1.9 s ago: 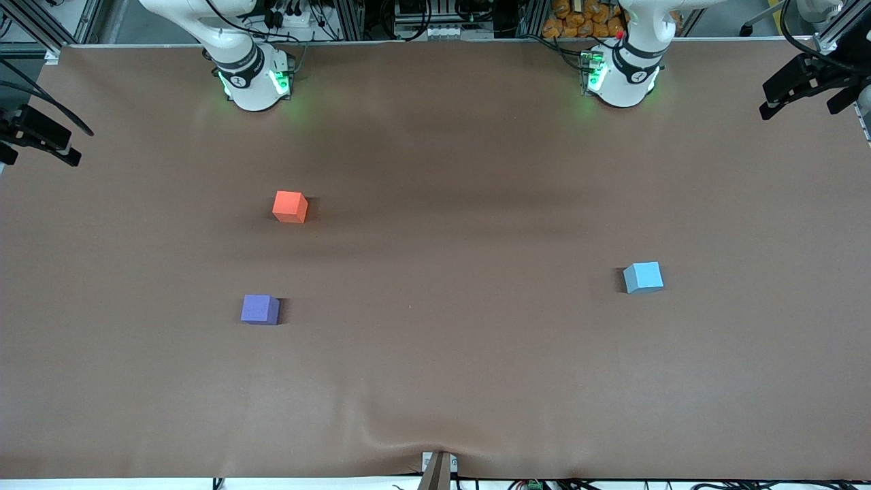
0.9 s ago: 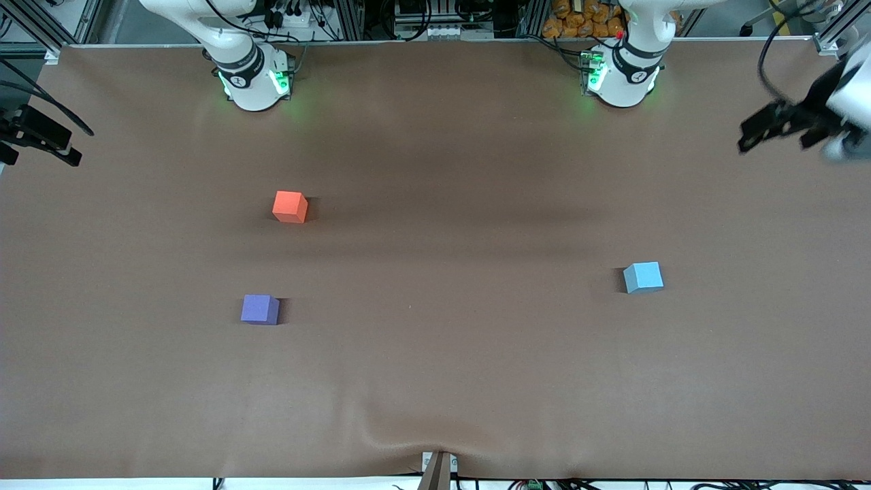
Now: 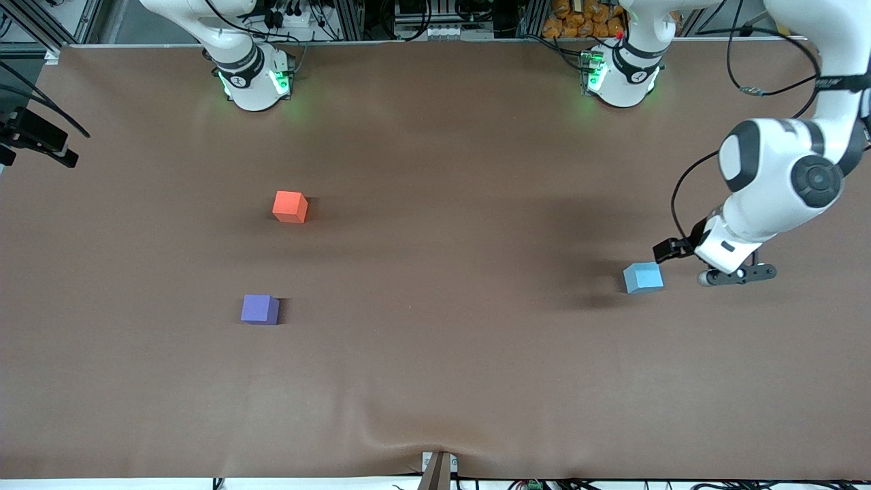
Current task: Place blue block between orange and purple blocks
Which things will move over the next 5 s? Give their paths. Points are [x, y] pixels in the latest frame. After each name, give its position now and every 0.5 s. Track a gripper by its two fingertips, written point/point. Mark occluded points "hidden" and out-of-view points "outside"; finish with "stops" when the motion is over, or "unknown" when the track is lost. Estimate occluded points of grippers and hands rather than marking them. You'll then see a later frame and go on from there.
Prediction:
light blue block: [644, 278] [644, 278] [644, 278] [644, 278] [639, 277] [595, 272] [518, 260] [460, 260] [418, 260] [401, 262] [397, 264]
robot's left gripper: [659, 260]/[698, 255] [643, 269]/[678, 263] [636, 273]/[670, 268] [630, 278]/[664, 273] [629, 280]/[652, 277] [583, 271]/[605, 272] [495, 252]/[518, 252] [434, 252]/[456, 246] [406, 263]/[426, 254] [385, 259]/[404, 251] [387, 267]/[406, 260]

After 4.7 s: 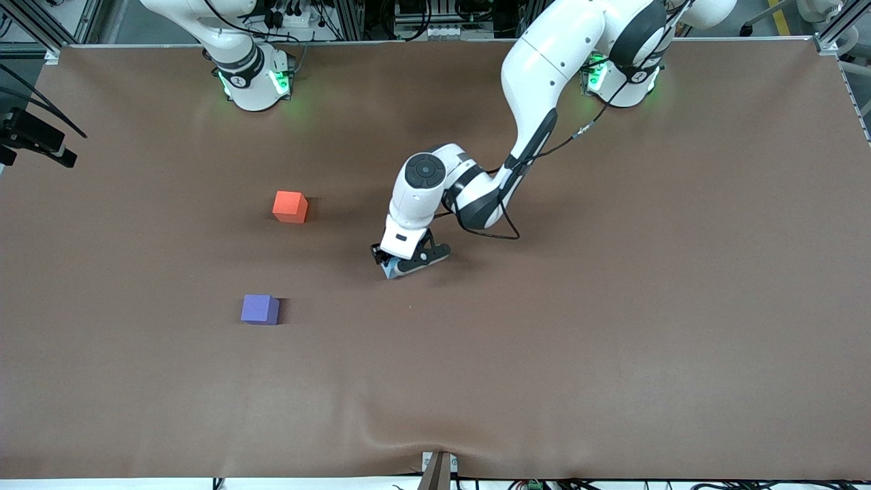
robot's left gripper: [384, 263]/[403, 256] [385, 268]/[409, 259] [382, 271]/[419, 259] [497, 260]/[535, 233] [627, 215]/[678, 202] [683, 177]/[733, 173] [726, 151]/[776, 144] [726, 143]/[778, 138] [723, 130]/[778, 125] [721, 134]/[776, 129] [720, 137]/[775, 132]
robot's right gripper: [15, 160]/[72, 162] [32, 170]/[88, 171] [75, 191]/[128, 189] [218, 230]/[265, 216] [337, 264]/[375, 247] [387, 265]/[419, 245] [384, 264]/[416, 246] [385, 265]/[416, 247] [383, 269]/[414, 252] [383, 272]/[415, 255] [387, 265]/[408, 257]

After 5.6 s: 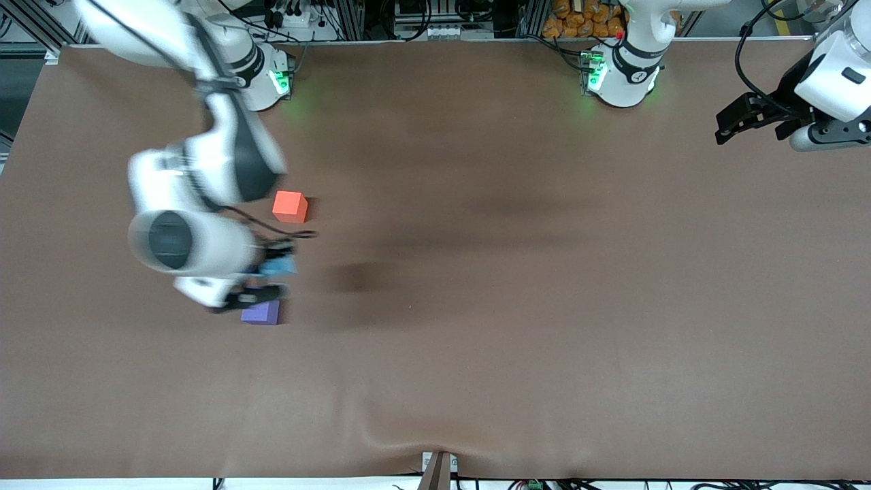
light blue block: [276, 260] [254, 249] [261, 251] [270, 249] [278, 246] stops
robot's left gripper: [720, 140]/[775, 135] [721, 143]/[776, 138] [721, 145]/[776, 140] [720, 145]/[775, 141] [721, 145]/[777, 140] [718, 144]/[774, 140] [720, 144]/[775, 140] [731, 140]/[789, 136] [733, 140]/[791, 137] [732, 138]/[790, 135] [734, 125]/[794, 122]
robot's right gripper: [258, 258]/[282, 252] [239, 244]/[261, 241] [249, 248]/[268, 247] [262, 245]/[281, 244] [268, 243]/[286, 243] [266, 244]/[288, 243] [236, 242]/[273, 241] [101, 239]/[148, 237] outside/[51, 189] [43, 146]/[98, 145] [18, 151]/[83, 146]

